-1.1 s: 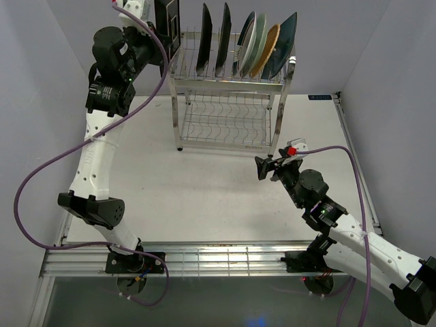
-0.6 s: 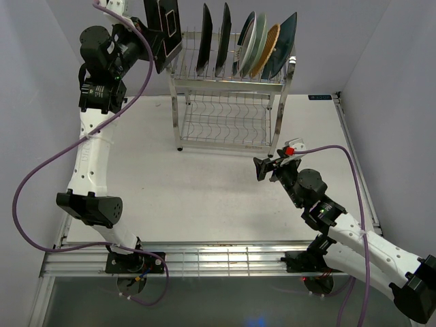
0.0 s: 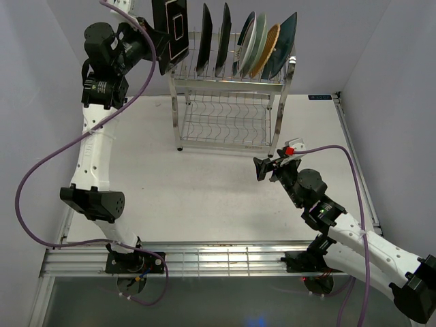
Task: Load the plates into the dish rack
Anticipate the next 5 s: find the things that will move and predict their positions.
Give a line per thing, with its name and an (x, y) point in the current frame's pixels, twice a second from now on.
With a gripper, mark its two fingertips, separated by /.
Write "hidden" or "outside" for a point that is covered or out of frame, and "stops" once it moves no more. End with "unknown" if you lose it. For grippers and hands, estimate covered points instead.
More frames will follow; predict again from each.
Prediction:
black square plate: (170, 29) (177, 29) (183, 29) (183, 29) (185, 29) (190, 29) (187, 29) (183, 27) (184, 31) (184, 36) (188, 37)
robot's left gripper: (168, 34)/(168, 34) (175, 41)/(175, 41) (186, 34)/(187, 34) (186, 32)/(187, 32) (187, 33)/(187, 33) (189, 34)/(189, 34) (188, 32)/(188, 32) (183, 24)/(183, 24) (183, 35)/(184, 35) (183, 39)/(184, 39) (175, 27)/(186, 29)

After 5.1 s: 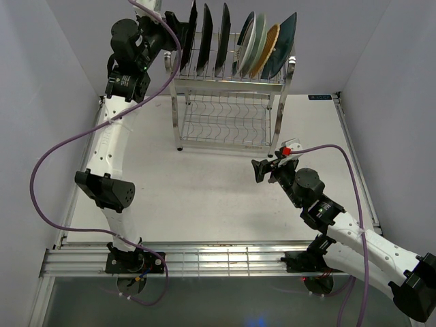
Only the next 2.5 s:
robot's left gripper: (171, 20)/(188, 24) (159, 24)/(185, 31) (140, 108)/(166, 117) (146, 150)/(170, 157) (145, 146)/(168, 154) (144, 146)/(168, 153)

